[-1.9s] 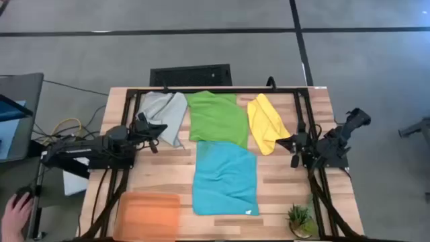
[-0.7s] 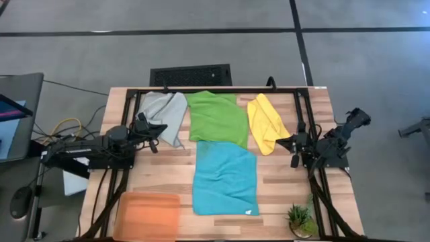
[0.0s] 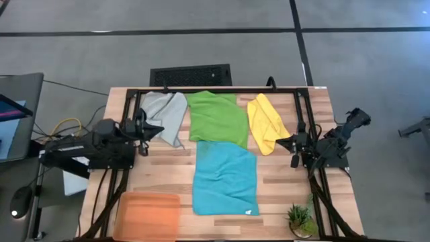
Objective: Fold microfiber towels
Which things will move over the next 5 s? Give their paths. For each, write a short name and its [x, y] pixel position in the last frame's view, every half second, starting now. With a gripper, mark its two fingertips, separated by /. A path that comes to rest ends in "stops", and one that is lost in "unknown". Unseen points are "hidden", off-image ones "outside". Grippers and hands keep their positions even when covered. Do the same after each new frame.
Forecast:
robot's left gripper: [165, 127]/[165, 128] [176, 130]/[176, 130] [181, 140]/[181, 140] [184, 152]/[184, 152] [191, 155]/[191, 155] [191, 155]/[191, 155] [189, 168]/[189, 168] [194, 196]/[194, 196] [191, 217]/[191, 217] [196, 215]/[196, 217] [198, 215]/[196, 222]
robot's right gripper: [276, 141]/[276, 140] [276, 141]/[276, 140] [276, 141]/[276, 140] [276, 141]/[276, 140] [277, 139]/[277, 138] [271, 143]/[271, 143] [260, 172]/[260, 172] [259, 197]/[259, 197] [262, 221]/[262, 220] [260, 225]/[259, 221] [261, 229]/[258, 220]

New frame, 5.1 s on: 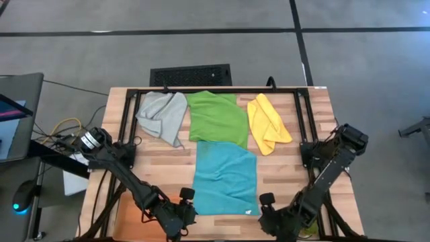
robot's left gripper: [198, 215]/[196, 222] [199, 216]/[197, 223] [204, 213]/[202, 219] [199, 215]/[198, 220] [199, 212]/[198, 218] [195, 211]/[194, 216] [196, 209]/[195, 215] [195, 212]/[195, 213] [203, 212]/[203, 212] [209, 204]/[209, 204] [207, 200]/[207, 200]
robot's right gripper: [262, 229]/[258, 221] [260, 226]/[258, 219] [260, 226]/[257, 220] [260, 227]/[257, 220] [260, 227]/[258, 220] [260, 226]/[258, 220] [260, 226]/[258, 220] [260, 226]/[258, 220] [257, 223]/[255, 216] [251, 217]/[250, 211] [258, 223]/[255, 216]

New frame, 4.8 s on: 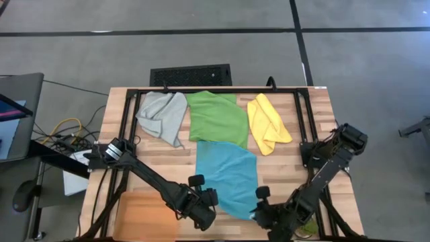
robot's left gripper: [208, 201]/[208, 201] [207, 200]/[207, 200] [207, 200]/[207, 200] [207, 200]/[207, 200] [207, 200]/[207, 200] [207, 200]/[207, 200] [208, 198]/[208, 198] [201, 192]/[201, 192] [198, 192]/[198, 192] [195, 206]/[195, 206] [190, 216]/[190, 216]
robot's right gripper: [253, 219]/[251, 213] [259, 224]/[256, 218] [258, 225]/[256, 219] [259, 222]/[257, 216] [257, 221]/[256, 215] [257, 215]/[257, 212] [256, 207]/[256, 207] [257, 195]/[257, 195] [259, 199]/[259, 199] [261, 203]/[261, 203] [263, 214]/[263, 214]

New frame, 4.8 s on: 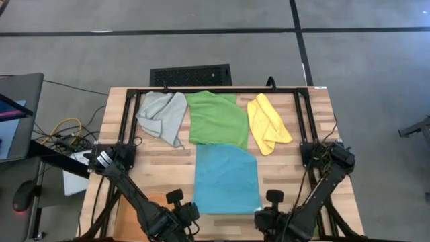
blue microfiber towel: [226, 180] [226, 177] [226, 173] [225, 170] [226, 169] stops
robot's left gripper: [191, 215]/[191, 215] [193, 211]/[193, 211] [191, 183]/[191, 183] [193, 167]/[193, 167] [195, 159]/[195, 159] [195, 158]/[195, 158] [187, 154]/[187, 154] [189, 153]/[189, 153] [191, 152]/[191, 153] [190, 148]/[191, 154] [188, 165]/[189, 171]
robot's right gripper: [262, 212]/[262, 212] [263, 206]/[263, 206] [261, 182]/[261, 182] [258, 164]/[258, 164] [261, 158]/[261, 158] [258, 159]/[258, 159] [255, 155]/[255, 155] [255, 154]/[255, 154] [256, 154]/[256, 151] [257, 154]/[258, 146] [258, 170]/[260, 160]

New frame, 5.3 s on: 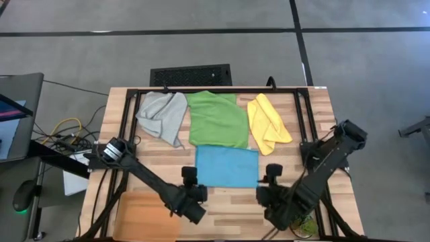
blue microfiber towel: [226, 167] [226, 167] [226, 167] [226, 167] [226, 167] [228, 168] [231, 168] [236, 168] [240, 167] [244, 167] [248, 168]
robot's left gripper: [196, 180]/[196, 187] [199, 182]/[199, 188] [200, 179]/[200, 185] [200, 178]/[200, 184] [197, 179]/[197, 183] [201, 181]/[201, 181] [214, 178]/[214, 178] [228, 172]/[228, 172] [239, 170]/[239, 170] [249, 165]/[249, 165] [252, 162]/[252, 162]
robot's right gripper: [257, 193]/[258, 181] [257, 199]/[257, 186] [257, 198]/[257, 186] [257, 198]/[257, 186] [257, 198]/[257, 186] [257, 198]/[257, 186] [259, 197]/[258, 185] [260, 197]/[259, 185] [268, 195]/[269, 183] stops

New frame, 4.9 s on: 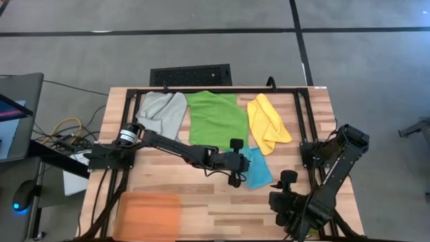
blue microfiber towel: [247, 167] [249, 168] [250, 168] [250, 168] [249, 168] [244, 169] [231, 171] [223, 176] stops
robot's left gripper: [251, 162]/[251, 162] [258, 167]/[258, 167] [261, 170]/[261, 171] [261, 168]/[261, 175] [245, 163]/[245, 171] [238, 164]/[238, 172] [216, 170]/[216, 178] [219, 172]/[218, 180] [211, 179]/[209, 187] [206, 186]/[205, 193] [214, 191]/[212, 199]
robot's right gripper: [270, 197]/[271, 185] [270, 197]/[271, 185] [271, 199]/[272, 187] [271, 198]/[272, 187] [271, 199]/[272, 187] [271, 199]/[272, 187] [271, 199]/[272, 187] [271, 199]/[272, 187] [269, 198]/[271, 186] [267, 198]/[269, 186] [263, 206]/[264, 193]

